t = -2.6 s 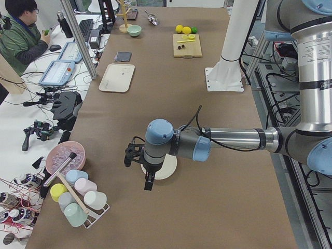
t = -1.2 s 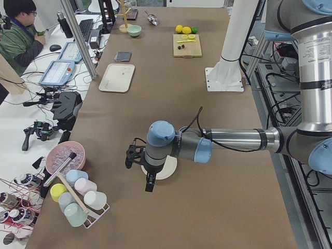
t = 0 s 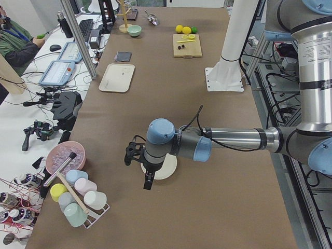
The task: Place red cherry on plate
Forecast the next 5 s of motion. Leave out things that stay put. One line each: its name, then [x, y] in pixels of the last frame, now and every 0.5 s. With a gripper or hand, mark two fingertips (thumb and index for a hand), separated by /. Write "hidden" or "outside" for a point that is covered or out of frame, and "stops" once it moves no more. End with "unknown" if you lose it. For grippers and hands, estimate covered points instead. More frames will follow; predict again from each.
green-handled reacher tool: [49, 33] [51, 33] [52, 32] [54, 32] [55, 31] stops
hand on the right: [38, 37]/[45, 39] [40, 37]/[46, 39] [42, 36]/[48, 38] [43, 35]/[49, 37] [45, 34]/[49, 37] [46, 33]/[50, 36] [47, 32]/[51, 34] [47, 31]/[53, 31] [47, 30]/[53, 31] [48, 31]/[54, 31] [47, 34]/[52, 32]
robot's left gripper: [147, 186]/[151, 167] [146, 187]/[150, 168] [148, 189]/[152, 170] [146, 189]/[151, 170] [148, 187]/[152, 168] [152, 189]/[155, 171] [155, 184]/[157, 167] [157, 183]/[159, 167] [159, 184]/[162, 169] [161, 180]/[162, 174] [161, 174]/[162, 173]

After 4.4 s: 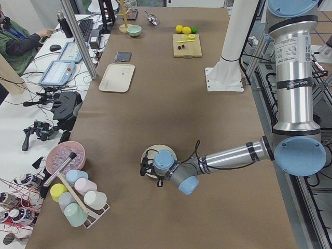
round cream plate: [159, 161] [162, 158] [154, 143] [142, 120] [140, 97] [145, 84] [151, 75] [157, 76] [163, 77] stops
robot's left gripper: [161, 182]/[162, 172] [162, 176]/[162, 175] [152, 161]/[152, 160] [141, 137]/[141, 136] [141, 111]/[141, 111] [146, 92]/[146, 92] [157, 83]/[157, 82] [165, 85]/[164, 84] [168, 85]/[167, 84] [168, 87]/[165, 77] [160, 86]/[157, 75]
robot's right gripper: [170, 4]/[169, 0] [170, 3]/outside [169, 3]/outside [168, 5]/[167, 1] [161, 10]/[160, 6] [156, 17]/[155, 13] [157, 24]/[156, 20] [159, 31]/[158, 27] [161, 34]/[160, 30] [165, 41]/[163, 37] [175, 49]/[173, 45]

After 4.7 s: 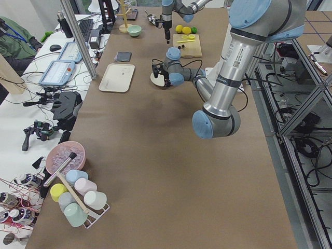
dark red cherry pair: [181, 47] [181, 47] [181, 47] [181, 47] [181, 47] [180, 46] [177, 50] [174, 54] [167, 65] [167, 72] [168, 76]
robot's left gripper: [165, 87]/[162, 76] [159, 86]/[156, 75] [159, 87]/[156, 76] [159, 87]/[156, 76] [159, 87]/[157, 76] [159, 87]/[157, 76] [159, 87]/[156, 76] [149, 94]/[150, 83] [135, 106]/[139, 96] [131, 114]/[136, 104] [131, 115]/[136, 105]
robot's right gripper: [168, 44]/[166, 40] [177, 50]/[175, 46] [179, 50]/[177, 46] [180, 50]/[179, 47] [180, 50]/[178, 47] [178, 48]/[177, 47] [175, 46]/[175, 45] [172, 56]/[171, 55] [165, 66]/[164, 65] [163, 75]/[163, 73] [165, 79]/[165, 77]

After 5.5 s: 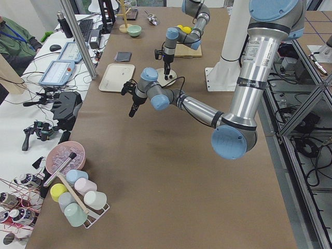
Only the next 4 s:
green-handled reacher tool: [56, 31] [56, 31] [56, 31] [56, 31] [56, 31] [56, 31] [56, 31] [44, 23] [36, 18]
hand on the right: outside outside outside outside outside outside [42, 38]/[46, 40] [36, 36]/[41, 38] [33, 35]/[37, 37]
robot's left gripper: [131, 117]/[136, 106] [130, 125]/[135, 115] [122, 147]/[129, 135] [125, 164]/[132, 148] [132, 179]/[139, 162] [133, 187]/[140, 169] [135, 181]/[140, 162] stops
robot's right gripper: [165, 79]/[165, 75] [160, 62]/[160, 56] [157, 37]/[156, 29] [158, 14]/[156, 8] [164, 8]/[162, 3] [168, 5]/[166, 1] stops

